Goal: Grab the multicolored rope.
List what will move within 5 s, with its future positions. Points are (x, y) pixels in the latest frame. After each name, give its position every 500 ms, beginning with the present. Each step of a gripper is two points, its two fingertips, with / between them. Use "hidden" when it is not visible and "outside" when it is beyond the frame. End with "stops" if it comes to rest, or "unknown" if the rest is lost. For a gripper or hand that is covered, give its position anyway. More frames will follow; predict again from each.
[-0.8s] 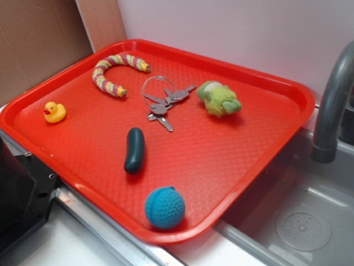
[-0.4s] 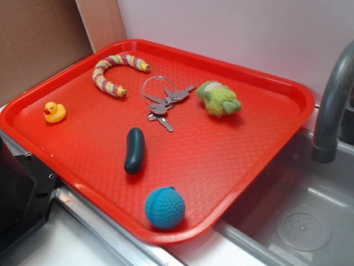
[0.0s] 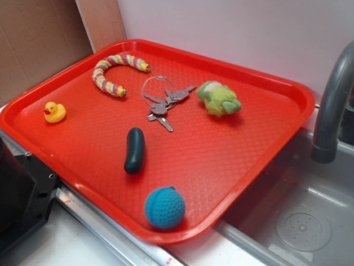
multicolored rope: (116, 73) (116, 73) (116, 73) (116, 73) (116, 73) (115, 73) (114, 74) (114, 73) (113, 73) (101, 55) (90, 37)
robot's right gripper: outside outside (132, 8)/(114, 25) (147, 17)/(123, 36) (148, 25)/(125, 46) (131, 68)/(111, 87) (119, 81)/(96, 98) (110, 80)/(91, 94) (108, 87)/(98, 94) (115, 56)/(111, 65) outside

